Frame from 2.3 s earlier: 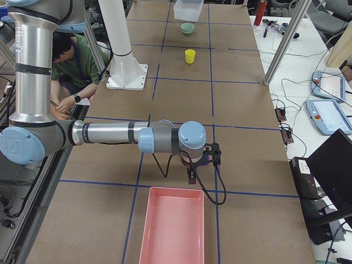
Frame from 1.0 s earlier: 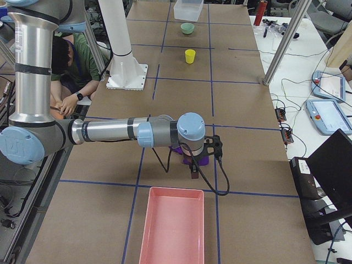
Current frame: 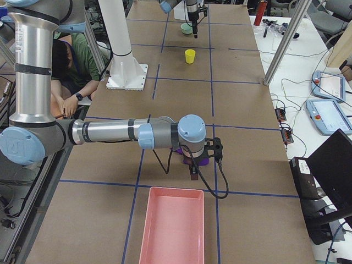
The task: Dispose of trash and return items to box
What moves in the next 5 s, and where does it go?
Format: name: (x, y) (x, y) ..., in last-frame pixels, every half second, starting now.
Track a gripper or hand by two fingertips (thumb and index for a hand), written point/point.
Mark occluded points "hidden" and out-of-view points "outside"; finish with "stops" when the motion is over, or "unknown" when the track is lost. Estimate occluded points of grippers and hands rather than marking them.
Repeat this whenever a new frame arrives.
yellow cup: (190, 56) (190, 56) (190, 56) (191, 54) (197, 43) (202, 33) hidden hidden hidden hidden hidden
purple cloth: (190, 151) (190, 151) (190, 151) (190, 151) (190, 151) (190, 151) (190, 151) (190, 151) (190, 151) (190, 150) (193, 140)
robot's left gripper: (196, 35)/(195, 41) (190, 46)/(190, 52) (191, 50)/(190, 56) (191, 53)/(190, 57) (189, 54)/(189, 54) (201, 34)/(201, 34) (212, 12)/(212, 12) outside outside outside outside
robot's right gripper: (193, 156)/(194, 176) (195, 155)/(196, 175) (196, 153)/(197, 173) (196, 153)/(198, 172) (196, 152)/(198, 171) (197, 147)/(197, 166) (197, 136)/(196, 154) (196, 137)/(195, 151) (192, 144)/(192, 158) (191, 149)/(190, 155) (193, 139)/(193, 140)

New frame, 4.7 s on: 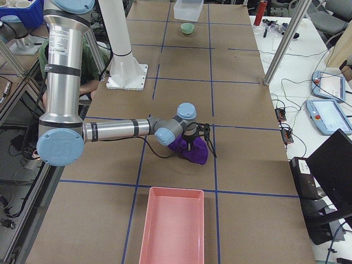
yellow cup: hidden hidden hidden (189, 1) (188, 5) (188, 10) stops
purple cloth: (190, 149) (195, 135) (199, 128) (202, 128) (202, 130) (203, 133) (201, 144) (198, 158) (192, 184) (184, 220) (181, 232)
robot's left gripper: outside outside outside outside (188, 8)/(188, 8) (188, 11)/(187, 12) (191, 8)/(189, 11) (196, 2)/(193, 6) outside/(197, 2) (202, 2)/(200, 6) (195, 14)/(193, 18)
robot's right gripper: (191, 148)/(191, 150) (194, 130)/(194, 131) (200, 120)/(200, 121) (203, 119)/(203, 120) (203, 122)/(203, 123) (203, 124)/(203, 125) (202, 127)/(202, 128) (200, 139)/(200, 140) (195, 179)/(195, 180) (188, 215)/(190, 222) (187, 204)/(188, 226)

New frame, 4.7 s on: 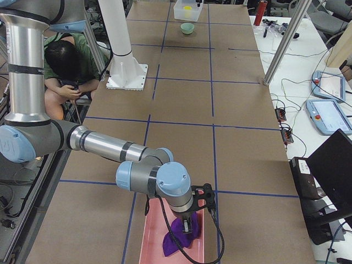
light green bowl: (188, 28) (188, 28) (188, 28) (188, 28) (188, 28) (186, 27) (188, 24) (195, 19) (200, 11) (205, 2) hidden
robot's left gripper: (200, 6)/(198, 10) (193, 17)/(191, 21) (190, 23)/(188, 27) (188, 27)/(187, 29) (188, 29)/(188, 29) (185, 29)/(185, 29) (187, 26)/(187, 26) (195, 21)/(195, 21) (203, 10)/(203, 10) (205, 0)/(205, 0) outside
robot's right gripper: (187, 214)/(189, 227) (187, 196)/(188, 220) (188, 173)/(187, 196) (191, 158)/(192, 179) (193, 153)/(196, 173) (194, 158)/(195, 178) (200, 177)/(203, 197) (204, 170)/(207, 189) (202, 159)/(204, 178) (196, 155)/(198, 174) (198, 154)/(199, 172)

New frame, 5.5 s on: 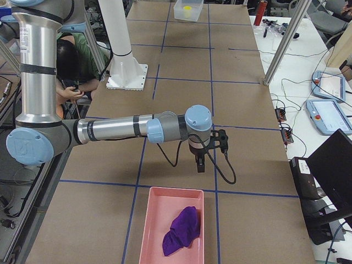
hand on the left: (75, 87)/(81, 92) (76, 87)/(82, 92) (76, 87)/(82, 92) (76, 87)/(82, 92) (76, 87)/(82, 92) (75, 88)/(80, 93) (72, 90)/(77, 95) (70, 92)/(73, 97) stops
hand on the right: (78, 88)/(73, 95) (78, 88)/(73, 95) (78, 88)/(74, 95) (78, 88)/(74, 95) (78, 88)/(74, 95) (76, 90)/(74, 97) (73, 93)/(74, 100) (71, 96)/(74, 103) stops
robot's right gripper: (199, 151)/(201, 170) (199, 149)/(201, 168) (199, 149)/(201, 168) (199, 149)/(201, 168) (199, 149)/(201, 168) (199, 150)/(201, 168) (198, 150)/(200, 169) (197, 153)/(198, 171) (195, 159)/(196, 178) stops

